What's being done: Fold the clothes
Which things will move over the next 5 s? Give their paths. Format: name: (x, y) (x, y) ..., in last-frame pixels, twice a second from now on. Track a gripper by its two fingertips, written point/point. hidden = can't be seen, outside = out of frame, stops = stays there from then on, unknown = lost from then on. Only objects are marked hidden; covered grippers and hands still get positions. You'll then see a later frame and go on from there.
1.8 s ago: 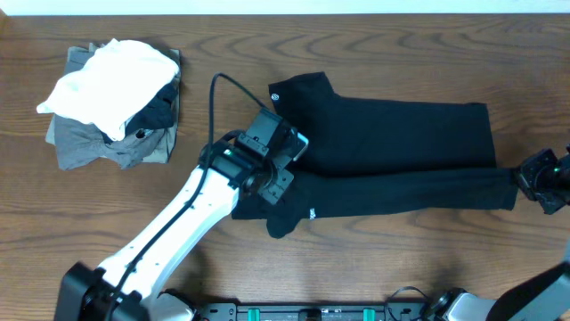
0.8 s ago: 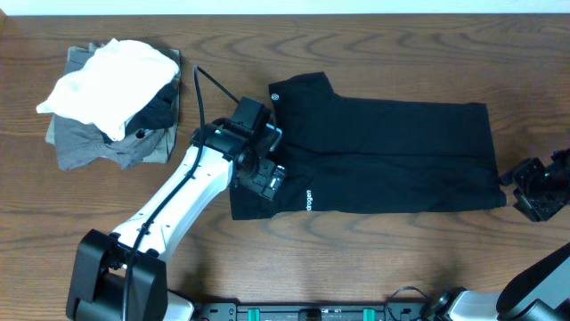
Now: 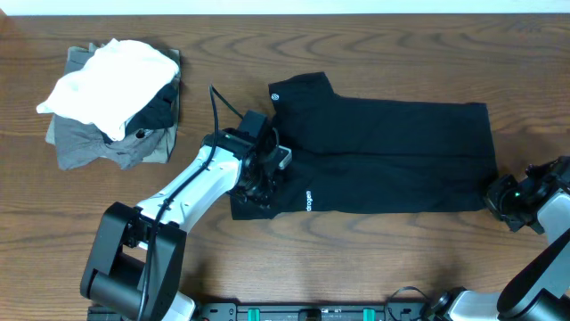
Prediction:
black t-shirt: (367, 160) (361, 172) stops
robot's left gripper: (276, 201)/(277, 201) (248, 205)/(249, 205) (231, 203)/(253, 207) (232, 183)/(257, 189) (232, 163)/(259, 170) (231, 159)/(260, 166) (231, 157)/(261, 164) (232, 156)/(261, 163) (232, 155)/(261, 162) (232, 154)/(262, 161) (234, 132)/(264, 140)
robot's right gripper: (484, 197)/(484, 197) (509, 206)/(516, 216) (493, 187)/(504, 201) (483, 194)/(485, 197) (474, 170)/(482, 187) (471, 190)/(482, 206) (478, 178)/(478, 178) (473, 188)/(479, 203) (474, 195)/(480, 208) (484, 184)/(484, 184) (486, 157)/(490, 169)

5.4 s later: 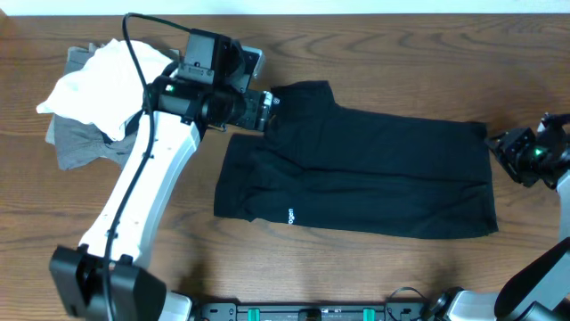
black t-shirt: (360, 174) (360, 174) (360, 174) (360, 174) (356, 169) (354, 169) (355, 170) (355, 170) (356, 170) (356, 174) (351, 185)
robot's left gripper: (246, 101)/(276, 109) (272, 80)/(297, 86) (270, 80)/(292, 86) (286, 91)/(287, 92) (285, 61)/(285, 62) (283, 61)/(284, 61) (283, 62)/(284, 62) (282, 65)/(283, 66) (282, 67)/(283, 67) (268, 98)/(269, 98) (253, 136)/(254, 136)
robot's right gripper: (485, 139)/(496, 154) (468, 150)/(482, 167) (467, 151)/(482, 167) (472, 149)/(487, 164) (498, 114)/(514, 126) (477, 123)/(493, 135) (466, 118)/(483, 129) (466, 127)/(466, 127) (482, 117)/(482, 117) (496, 137)/(496, 137) (511, 162)/(511, 162)

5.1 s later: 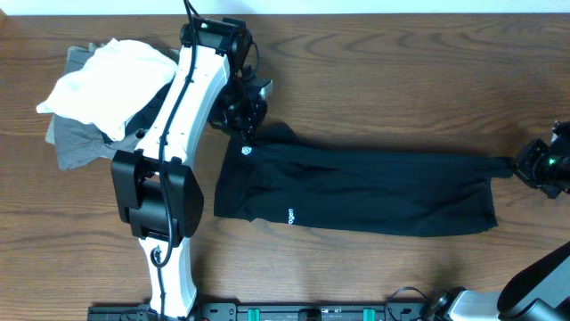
robot's left gripper: (252, 142)/(253, 142) (244, 155)/(253, 157) (234, 146)/(256, 149) (256, 144)/(277, 149) (256, 144)/(277, 149) (254, 143)/(275, 148) (232, 143)/(252, 145) (211, 119)/(236, 121) stops
robot's right gripper: (511, 164)/(511, 164) (503, 171)/(511, 178) (501, 164)/(518, 178) (485, 174)/(506, 192) (466, 186)/(488, 201) (473, 187)/(473, 188) (504, 152)/(504, 152) (420, 141)/(420, 141) (356, 172)/(367, 170) (392, 159)/(394, 159) (345, 190)/(345, 190)

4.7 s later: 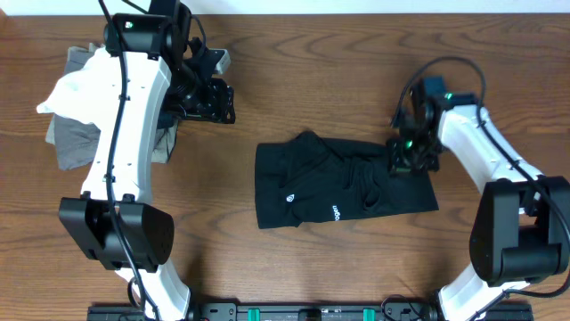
black t-shirt: (342, 182) (342, 182) (342, 182) (344, 182) (353, 183) (364, 185) (368, 185) (376, 185) (349, 179) (309, 158) (321, 162)
robot's left gripper: (209, 116)/(234, 119) (207, 119)/(233, 122) (224, 138)/(251, 136) (260, 177)/(285, 167) (291, 187)/(305, 182) (279, 189)/(288, 185) (282, 191)/(303, 182) (300, 195)/(305, 193) (273, 177)/(274, 177) (262, 126)/(263, 125) (300, 139)/(301, 139)
robot's right gripper: (389, 177)/(389, 177) (333, 194)/(333, 194) (375, 146)/(388, 146) (397, 144)/(410, 146) (397, 146)/(410, 148) (398, 150)/(410, 152) (398, 151)/(411, 153) (399, 151)/(412, 153) (399, 151)/(412, 153) (401, 155)/(413, 157) (377, 174)/(384, 175)

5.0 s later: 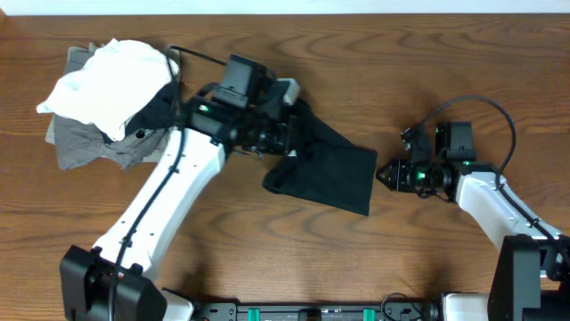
black t-shirt: (322, 162) (330, 170) (330, 171) (329, 170) (331, 168) (336, 164) (335, 165) (334, 167) (335, 166) (341, 170) (352, 177)
robot's left gripper: (304, 140)/(305, 140) (344, 174)/(352, 177) (324, 139)/(342, 146) (284, 129)/(303, 133) (284, 128)/(303, 133) (284, 132)/(303, 136) (298, 149)/(307, 150) (310, 174)/(315, 174) (283, 141)/(313, 142) (292, 159)/(321, 155) (334, 169)/(337, 170)
robot's right gripper: (376, 176)/(383, 176) (375, 178)/(382, 180) (368, 183)/(376, 184) (359, 172)/(368, 171) (358, 152)/(358, 152) (371, 157)/(386, 159) (377, 145)/(377, 145) (361, 165)/(361, 165) (359, 161)/(364, 163) (369, 138)/(375, 138) (372, 139)/(378, 139)

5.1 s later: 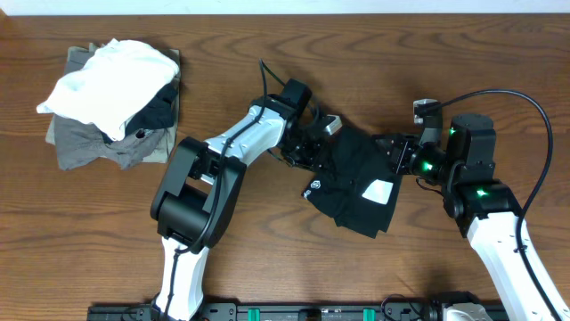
black t-shirt: (354, 178) (301, 101) (187, 85) (115, 78) stops
robot's left gripper: (334, 170)/(336, 170) (278, 99)/(279, 99) (94, 68)/(95, 67) (77, 130)/(95, 103) (82, 83)/(128, 74) (123, 136)/(186, 140) (115, 137)/(179, 138) stops
robot's right gripper: (372, 139)/(378, 139) (382, 137)/(389, 138) (383, 139)/(388, 140) (380, 139)/(387, 141) (386, 114)/(399, 112) (390, 92)/(432, 82) (387, 113)/(427, 107) (423, 127)/(481, 112) (428, 166)/(489, 151) (407, 182)/(461, 165) (399, 184)/(448, 170)

